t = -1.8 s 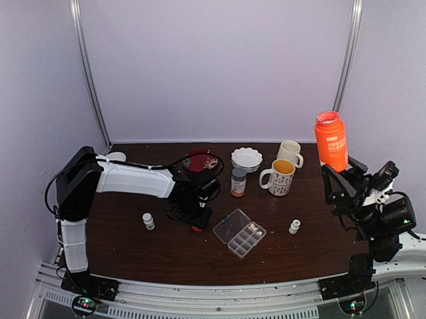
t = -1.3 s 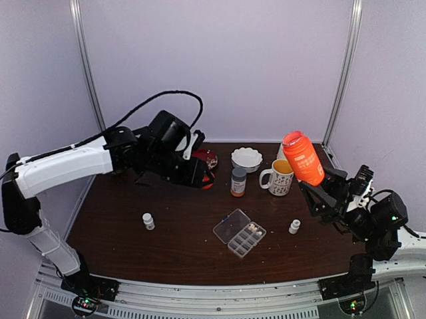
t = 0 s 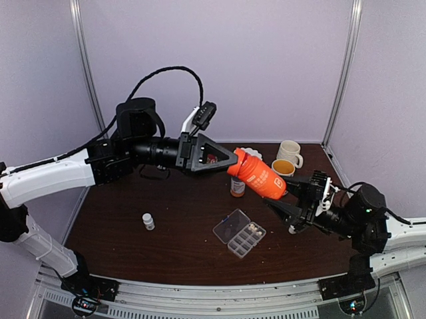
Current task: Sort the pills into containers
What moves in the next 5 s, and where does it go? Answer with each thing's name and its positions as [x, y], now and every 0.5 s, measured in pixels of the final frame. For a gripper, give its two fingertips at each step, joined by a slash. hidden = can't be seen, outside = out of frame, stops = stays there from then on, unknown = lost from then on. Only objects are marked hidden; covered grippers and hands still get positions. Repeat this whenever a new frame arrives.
orange pill bottle: [261, 177] [256, 178] [252, 177] [251, 174] [251, 169] [253, 166] [251, 184] [257, 189] [289, 153] [312, 146] [327, 146]
orange bottle cap: [236, 162] [232, 166] [229, 165] [228, 161] [230, 155] [233, 150] [231, 169] [236, 178] [274, 135] [302, 127] [319, 126]
robot's left gripper: [235, 165]/[236, 161] [231, 169]/[235, 164] [225, 170]/[231, 164] [226, 168]/[233, 160] [228, 164]/[235, 154] [233, 149]/[238, 151] [237, 162]/[230, 184] [227, 179]/[217, 202] [195, 117]/[218, 145] [144, 145]/[174, 131] [152, 174]/[184, 154]
robot's right gripper: [265, 199]/[273, 180] [260, 200]/[270, 179] [255, 194]/[266, 175] [253, 193]/[265, 175] [256, 188]/[269, 171] [257, 184]/[266, 168] [262, 208]/[261, 191] [257, 218]/[257, 205] [291, 178]/[293, 165] [316, 161]/[324, 157] [325, 167]/[334, 163]

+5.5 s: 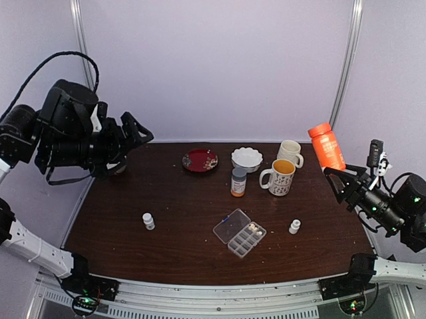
orange pill bottle: [328, 149] [296, 159] [256, 177] [238, 183] [234, 187] [234, 185] [233, 186] [233, 187] [231, 191] stops
orange bottle cap: [319, 130] [283, 141] [237, 164] [215, 175] [211, 181] [211, 179] [210, 179] [210, 180] [207, 183] [203, 183] [207, 182]
robot's left gripper: [126, 161]/[152, 136] [126, 163]/[142, 145] [173, 162]/[194, 157] [199, 164]/[214, 162] [205, 172]/[214, 169] [208, 175]/[213, 173] [208, 181]/[216, 178] [209, 181]/[214, 180] [207, 179]/[206, 193] [208, 171]/[201, 195] [209, 157]/[198, 191]
robot's right gripper: [325, 170]/[332, 165] [294, 182]/[301, 173] [261, 197]/[267, 182] [246, 202]/[251, 183] [244, 205]/[249, 184] [244, 201]/[250, 181] [243, 203]/[249, 183] [243, 204]/[249, 184] [241, 211]/[243, 192] stops

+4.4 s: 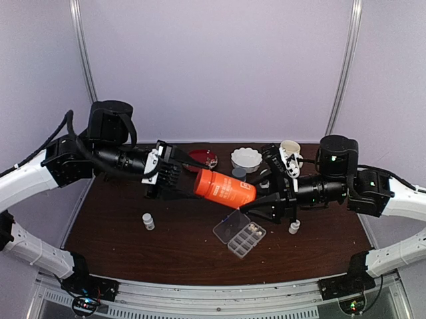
orange pill bottle: [228, 190] [231, 190] [246, 182] [247, 177] [234, 182] [228, 180] [229, 184] [229, 188] [229, 189] [234, 185] [240, 178]
orange bottle cap: [203, 183] [206, 182] [222, 172] [224, 167] [210, 174] [206, 173] [206, 177] [205, 182] [205, 185] [211, 179] [215, 170]
robot's left gripper: [207, 169]/[201, 194] [210, 161]/[198, 192] [191, 139]/[198, 183] [193, 141]/[205, 157] [203, 162]/[213, 170] [205, 168]/[212, 173] [207, 171]/[210, 177] [210, 175]/[207, 197] [211, 175]/[205, 194] [213, 162]/[204, 184] [182, 137]/[198, 180]
robot's right gripper: [241, 209]/[241, 192] [241, 209]/[242, 193] [258, 200]/[261, 182] [254, 195]/[260, 175] [241, 200]/[246, 179] [238, 196]/[244, 175] [237, 201]/[242, 179] [241, 209]/[243, 188] [240, 205]/[242, 186] [241, 200]/[243, 183] [251, 196]/[253, 178]

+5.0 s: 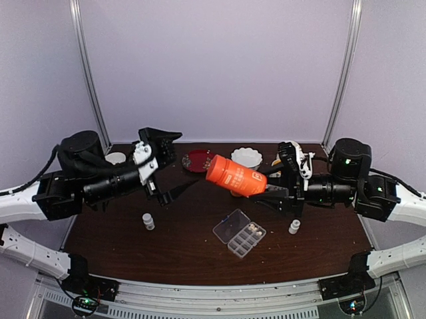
orange pill bottle: [240, 177] [238, 176] [227, 180] [217, 180] [202, 187] [169, 185] [161, 183] stops
orange bottle cap: [216, 169] [214, 167] [203, 172] [195, 173] [185, 178] [164, 176] [159, 174] stops
robot's left gripper: [181, 135]/[198, 179] [186, 145]/[195, 156] [196, 162]/[198, 168] [196, 171]/[198, 175] [183, 179]/[192, 183] [155, 178]/[168, 181] [155, 174]/[167, 178] [148, 172]/[171, 179] [142, 162]/[166, 165] [136, 157]/[160, 155] [141, 164]/[162, 160]
robot's right gripper: [251, 197]/[253, 178] [248, 195]/[251, 176] [237, 198]/[240, 179] [228, 196]/[232, 177] [224, 195]/[239, 164] [239, 197]/[257, 169] [250, 202]/[271, 181] [260, 205]/[282, 189] [281, 208]/[296, 203] [293, 215]/[305, 214] [294, 223]/[304, 222]

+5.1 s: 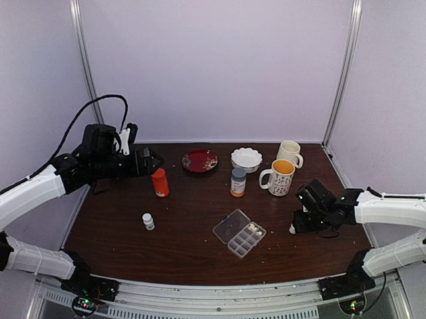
small white pill bottle: [294, 227] [293, 224] [288, 215] [260, 202] [240, 199] [237, 195] [235, 195] [236, 195] [234, 196] [232, 200] [231, 205]
robot's left gripper: [143, 165]/[164, 161] [152, 165]/[170, 162] [155, 168]/[174, 169] [191, 181]/[208, 204] [216, 187]/[227, 210] [223, 184]/[233, 207] [228, 191]/[233, 204] [231, 193]/[235, 203] [232, 192]/[234, 201] [227, 199]/[227, 207] [224, 202]/[224, 208]
robot's right gripper: [294, 223]/[304, 222] [293, 222]/[300, 222] [290, 212]/[296, 212] [267, 198]/[270, 198] [247, 196]/[248, 195] [246, 192]/[246, 191] [244, 193]/[245, 193] [245, 193]/[246, 192] [246, 193]/[246, 187] [238, 202]/[238, 192] [237, 206]/[237, 196]

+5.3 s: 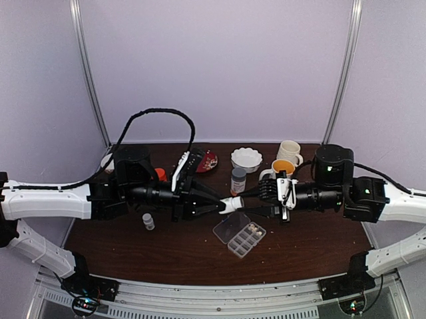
small white pill bottle: [232, 205] [231, 205] [231, 206] [232, 198] [229, 188] [224, 188] [221, 188] [220, 189] [221, 189] [228, 196] [234, 199]
robot's left gripper: [225, 201]/[225, 207] [228, 204]/[228, 209] [228, 193]/[228, 211] [199, 164]/[206, 204] [206, 173]/[211, 209] [209, 174]/[214, 203] [210, 178]/[214, 198] [212, 183]/[214, 198] [214, 187]/[216, 198] [223, 200]/[221, 206] [228, 203]/[225, 203]
robot's right gripper: [239, 207]/[238, 196] [242, 210]/[242, 199] [238, 209]/[238, 199] [240, 201]/[242, 193] [237, 185]/[240, 182] [232, 189]/[234, 186] [230, 187]/[232, 184] [228, 189]/[231, 186] [229, 191]/[231, 185] [237, 203]/[236, 191] [242, 205]/[241, 195]

